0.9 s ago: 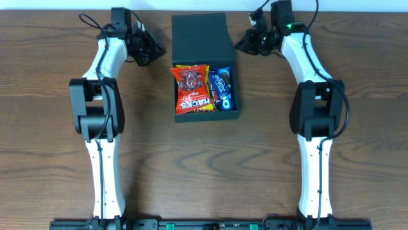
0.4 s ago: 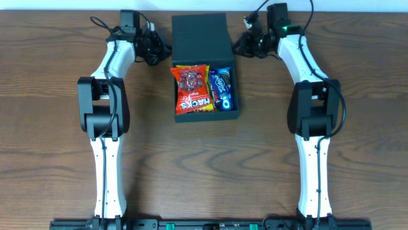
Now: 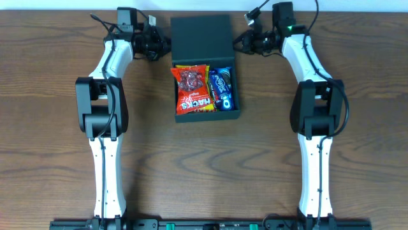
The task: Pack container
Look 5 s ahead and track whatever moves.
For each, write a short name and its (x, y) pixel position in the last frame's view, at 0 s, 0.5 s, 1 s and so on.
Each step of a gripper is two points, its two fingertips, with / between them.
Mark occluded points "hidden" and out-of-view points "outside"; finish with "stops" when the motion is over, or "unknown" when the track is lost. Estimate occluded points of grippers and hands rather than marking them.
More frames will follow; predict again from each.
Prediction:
dark green box with hinged lid: (204, 68) (204, 59) (207, 94) (207, 92) stops
left gripper: (173, 43)/(173, 46) (169, 24)/(169, 27) (167, 29)/(167, 31) (185, 63)/(183, 65) (197, 90)/(195, 92) (200, 99)/(198, 101) (200, 99)/(198, 101) (199, 98)/(196, 100) (191, 94)/(188, 96) (186, 120)/(184, 122) (183, 166)/(182, 169)
right gripper: (232, 45)/(232, 43) (238, 34)/(239, 29) (248, 36)/(249, 34) (268, 36)/(269, 33) (290, 38)/(291, 35) (278, 73)/(279, 70) (225, 124)/(226, 120) (221, 131)/(222, 127) (223, 126)/(224, 121) (234, 144)/(230, 130) (251, 178)/(238, 149)

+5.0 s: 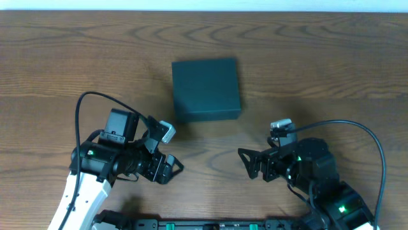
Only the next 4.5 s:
left gripper: (183, 166)/(182, 169) (176, 162)/(174, 166) (146, 136)/(144, 155) (135, 140)/(139, 168) stops
right gripper: (251, 178)/(238, 149) (251, 179)/(238, 152) (251, 179)/(238, 152) (251, 179)/(238, 152) (251, 179)/(238, 152) (251, 179)/(238, 152) (255, 184)/(243, 156) (260, 191)/(250, 161) stops

